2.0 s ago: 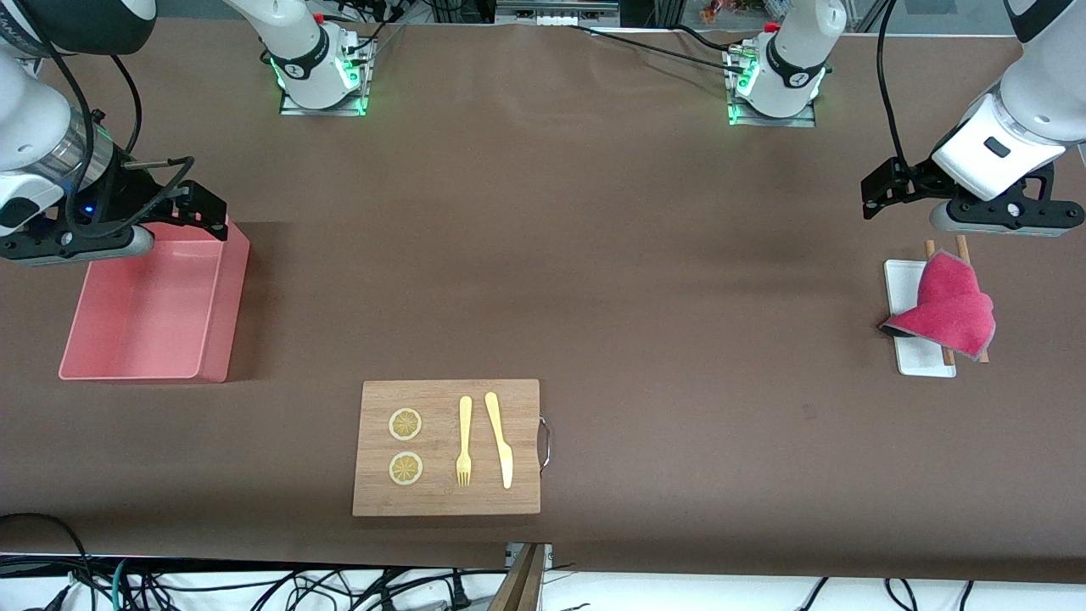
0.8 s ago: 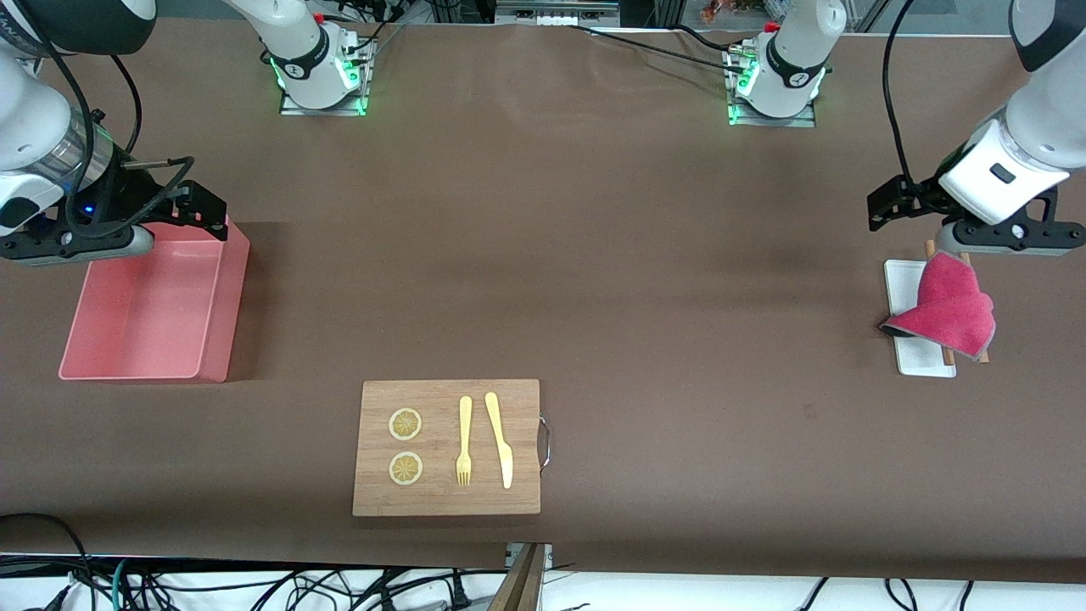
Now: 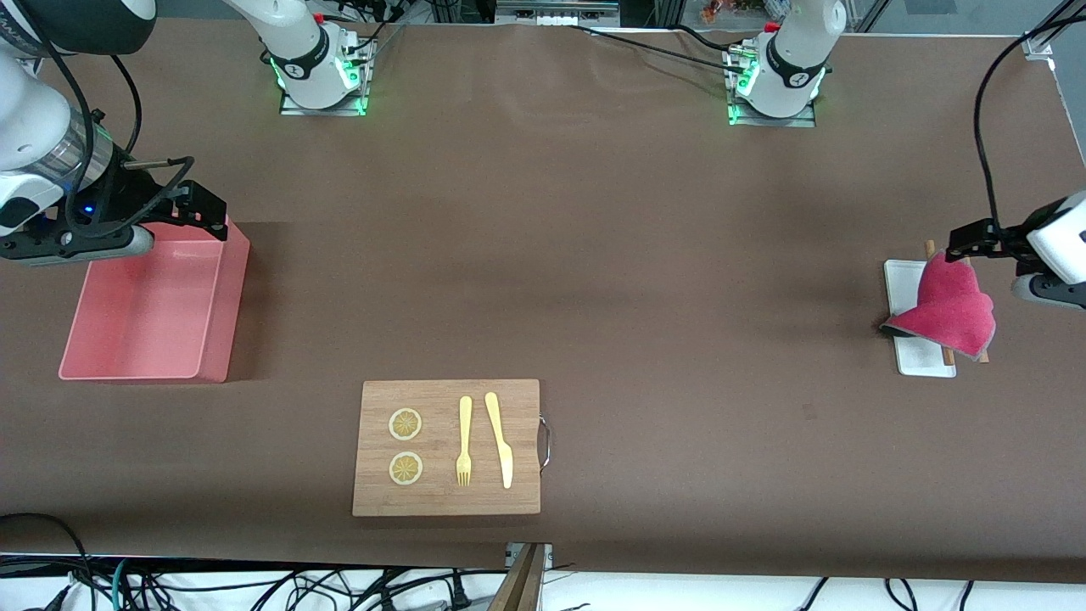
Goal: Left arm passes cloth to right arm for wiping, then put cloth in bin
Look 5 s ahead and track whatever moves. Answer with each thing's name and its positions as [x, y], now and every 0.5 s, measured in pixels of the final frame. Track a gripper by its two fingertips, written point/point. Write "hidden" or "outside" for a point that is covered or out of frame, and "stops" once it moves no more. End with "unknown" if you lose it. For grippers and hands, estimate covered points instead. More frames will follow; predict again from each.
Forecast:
pink cloth: [949, 309] [949, 309] [949, 309] [949, 309] [949, 309] [949, 309] [949, 310] [950, 312] [953, 314] [928, 309] [822, 282]
robot's left gripper: [948, 255]/[1014, 267] [995, 256]/[1057, 277] [1014, 268]/[1063, 298] [984, 300]/[1023, 332] [974, 320]/[1000, 342] [978, 326]/[993, 339] [977, 328]/[987, 337] [979, 330]/[987, 337] [994, 334]/[995, 335] [1008, 306]/[1009, 307] [906, 275]/[907, 276]
robot's right gripper: [154, 242]/[222, 235] [154, 242]/[222, 235] [154, 242]/[222, 235] [154, 242]/[222, 235] [154, 242]/[222, 235] [154, 242]/[222, 235] [154, 242]/[222, 235] [154, 242]/[222, 235] [154, 242]/[221, 235] [153, 242]/[221, 235] [199, 253]/[262, 243]

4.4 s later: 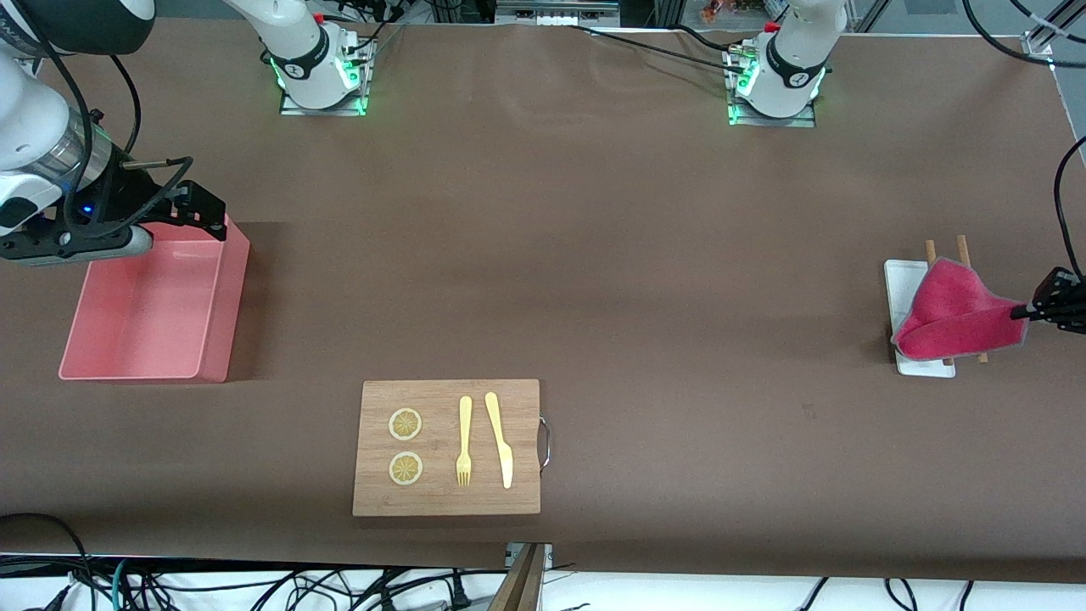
pink cloth: [955, 316] [849, 289] [742, 262] [660, 249] [631, 259] [604, 260] [552, 214] [555, 218] [562, 213] stops
robot's left gripper: [1013, 315]/[1014, 316] [939, 283]/[941, 284] [783, 238]/[784, 239] [677, 219]/[678, 220] [610, 194]/[611, 195] [607, 205]/[607, 207] [564, 177]/[563, 179] [561, 174]/[560, 176] stops
robot's right gripper: [153, 242]/[221, 235] [183, 252]/[247, 243] [270, 247]/[330, 229] [367, 232]/[412, 194] [429, 234]/[454, 184] [453, 228]/[469, 178] [494, 227]/[509, 181] [503, 235]/[520, 187] [505, 240]/[522, 191] [505, 256]/[524, 208] [511, 257]/[526, 221]

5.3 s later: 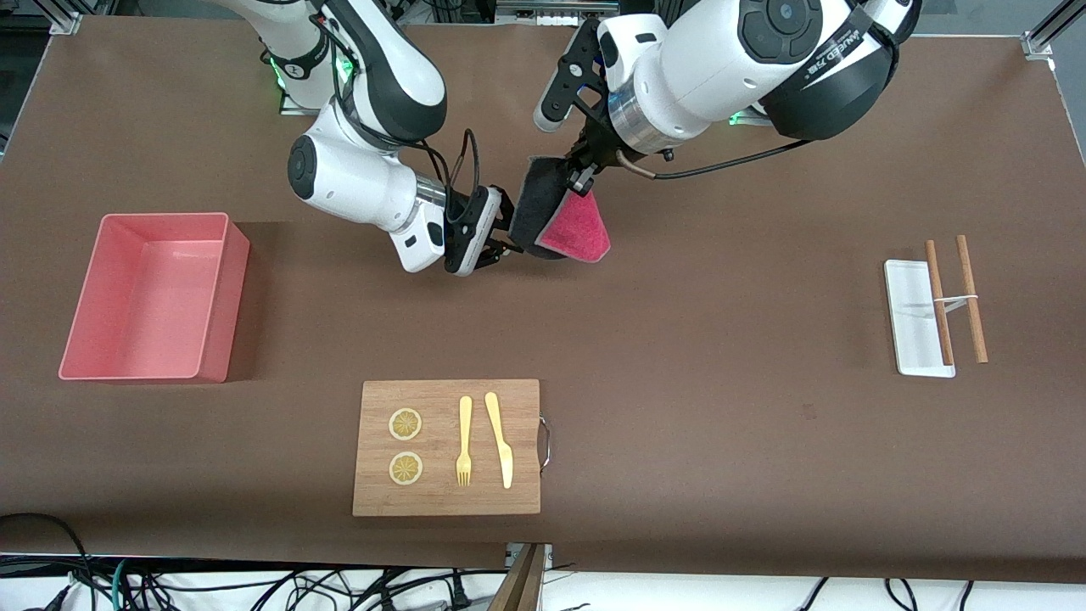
pink cloth: [560, 214] [559, 217] [462, 311] [409, 314] [357, 318] [348, 314] [352, 309] [382, 317] [425, 330] [445, 319] [465, 307]
robot's left gripper: [565, 168]/[564, 169] [565, 167]/[564, 168] [574, 146]/[559, 177] [617, 109]/[603, 171] [711, 106]/[742, 168] [812, 129]/[870, 177] [885, 178]/[958, 210] [871, 187]/[943, 206] stops
robot's right gripper: [519, 250]/[525, 236] [510, 253]/[510, 252] [470, 265]/[470, 264] [405, 284]/[405, 283] [309, 297]/[310, 297] [278, 275]/[279, 275] [315, 314]/[316, 314] [383, 323]/[384, 323] [461, 310]/[462, 311] [499, 299]/[500, 299] [463, 311]/[463, 311]

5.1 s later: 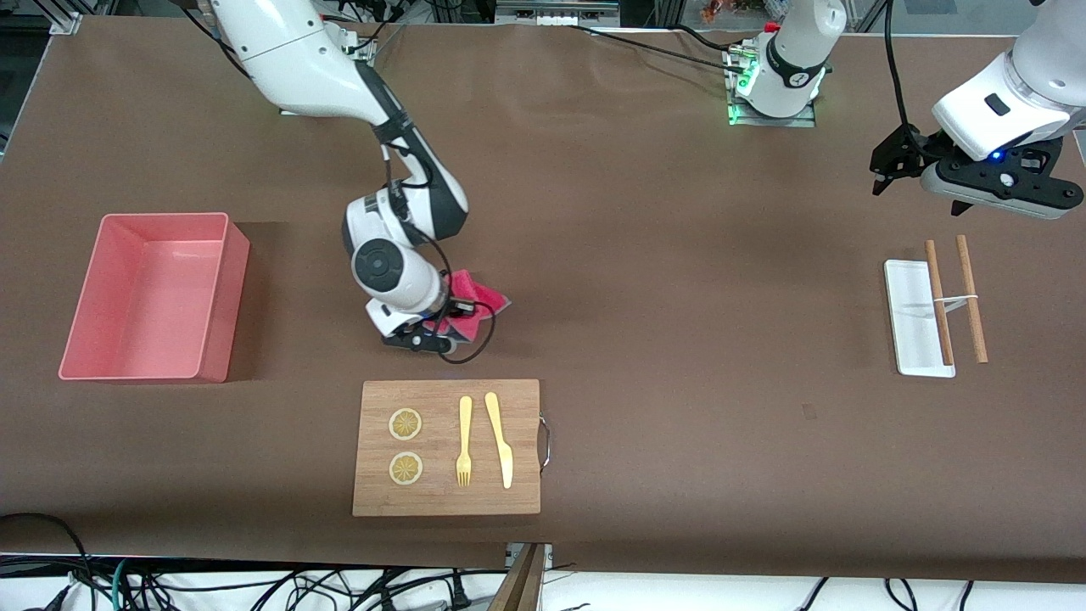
pink cloth: [468, 305] [410, 307] [386, 307] [356, 316] [319, 328] [256, 302] [207, 286] [164, 275] [121, 265] [157, 297] [174, 317]
robot's right gripper: [454, 313]/[455, 313] [371, 312]/[372, 312] [314, 305]/[315, 305] [292, 302]/[293, 302] [244, 287]/[245, 286] [192, 254]/[193, 253] [112, 206]/[113, 206] [48, 189]/[50, 189] [25, 210]/[26, 210] [44, 230]/[47, 229] [36, 242]/[85, 232]

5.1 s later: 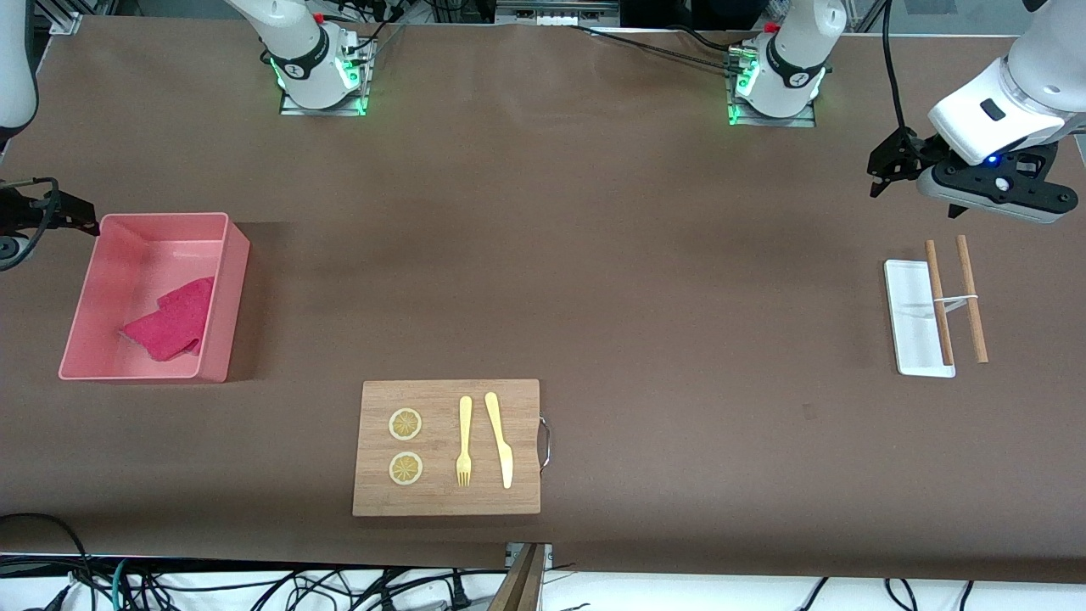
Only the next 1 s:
robot's right gripper: [31, 243]/[93, 230] [76, 221]/[144, 213] [111, 197]/[177, 186]

